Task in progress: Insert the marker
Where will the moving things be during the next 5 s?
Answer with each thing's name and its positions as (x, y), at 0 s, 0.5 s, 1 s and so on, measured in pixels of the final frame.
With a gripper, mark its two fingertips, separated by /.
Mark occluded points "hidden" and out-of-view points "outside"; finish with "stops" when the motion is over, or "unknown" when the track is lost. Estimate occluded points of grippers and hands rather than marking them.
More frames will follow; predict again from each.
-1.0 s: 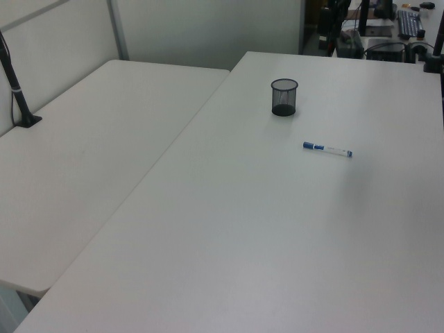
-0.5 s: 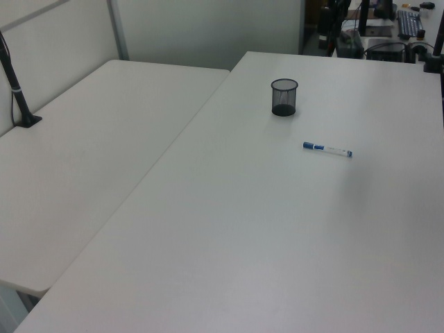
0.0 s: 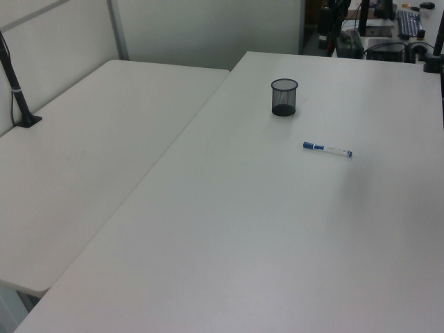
blue and white marker: (327, 149) (327, 149) (327, 149) (327, 149) (327, 149) (327, 149) (327, 149) (328, 148) (321, 129) (303, 82) (289, 63)
gripper: (335, 37)/(323, 48) (335, 36)/(323, 48) (335, 35)/(324, 47) (338, 48)/(335, 61) (328, 90)/(323, 105) (318, 120)/(309, 134) (313, 138)/(309, 145) (311, 144)/(308, 148) (305, 133)/(303, 136) (289, 69)/(286, 71) (280, 46)/(277, 48)

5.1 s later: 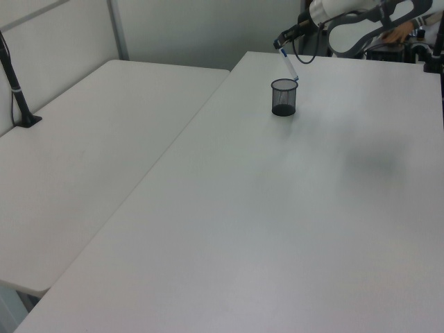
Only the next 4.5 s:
blue and white marker: (287, 61) (278, 60) (277, 68) (282, 80) (281, 93) stops
gripper: (279, 45)/(275, 46) (271, 41)/(268, 42) (272, 52)/(269, 54) (277, 59)/(270, 63) (283, 47)/(267, 55) (310, 29)/(295, 35) (344, 35)/(329, 39) (342, 39)/(329, 50) (333, 32)/(321, 45) unknown

